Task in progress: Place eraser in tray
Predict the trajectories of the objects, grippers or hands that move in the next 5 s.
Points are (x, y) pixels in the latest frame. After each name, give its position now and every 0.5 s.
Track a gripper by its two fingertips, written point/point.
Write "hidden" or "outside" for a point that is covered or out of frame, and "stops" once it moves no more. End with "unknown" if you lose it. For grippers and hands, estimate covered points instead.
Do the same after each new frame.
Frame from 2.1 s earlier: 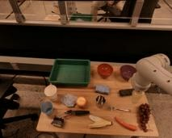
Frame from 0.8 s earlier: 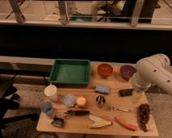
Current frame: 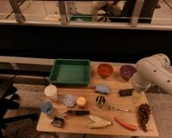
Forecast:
black rectangular eraser: (126, 92) (126, 92) (126, 92) (126, 92) (126, 92) (126, 92) (126, 92) (126, 92) (125, 92) (124, 91) (122, 91)
robot's right gripper: (134, 101)/(129, 81) (133, 101)/(128, 82) (131, 100)/(127, 82) (131, 100)/(126, 82) (131, 100)/(126, 83) (131, 101)/(127, 84) (131, 101)/(126, 86) (131, 101)/(126, 85) (130, 99)/(125, 83) (129, 98)/(124, 83) (127, 98)/(123, 83)

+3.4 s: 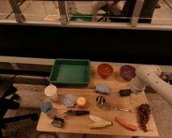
black rectangular eraser: (126, 92) (125, 92) (124, 92) (123, 91) (121, 91) (120, 90) (119, 90) (117, 90) (116, 89) (115, 89) (114, 88)
robot's right gripper: (131, 102)/(126, 86) (130, 100)/(125, 84) (129, 98)/(124, 82) (127, 98)/(123, 83) (130, 100)/(125, 85) (132, 100)/(128, 88) (130, 97)/(128, 92) (130, 94)/(129, 92) (129, 92)/(129, 90) (125, 89)/(125, 88) (119, 88)/(118, 86)

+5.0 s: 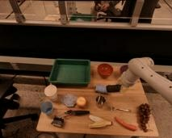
black rectangular eraser: (114, 88) (111, 87) (108, 86) (105, 85) (102, 84) (98, 83) (95, 81) (92, 80) (89, 79) (86, 78) (83, 77)
robot's right gripper: (119, 88)/(118, 86) (114, 86)/(113, 85) (107, 84)/(107, 83) (104, 82)/(104, 81) (101, 81)/(100, 80) (98, 80)/(97, 79) (95, 79)/(94, 78) (92, 79)/(92, 77) (90, 77)/(89, 76) (89, 77)/(88, 76) (87, 76)/(87, 75)

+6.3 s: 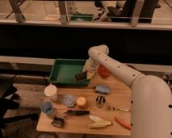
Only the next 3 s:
black rectangular eraser: (81, 76) (78, 74) (76, 73) (74, 72) (71, 71) (69, 69) (68, 69)
robot's right gripper: (85, 75)/(85, 74) (83, 73)/(82, 72) (78, 71)/(77, 70) (77, 71)/(76, 70) (74, 69)/(74, 68) (72, 67)/(72, 66) (71, 67)/(70, 66)

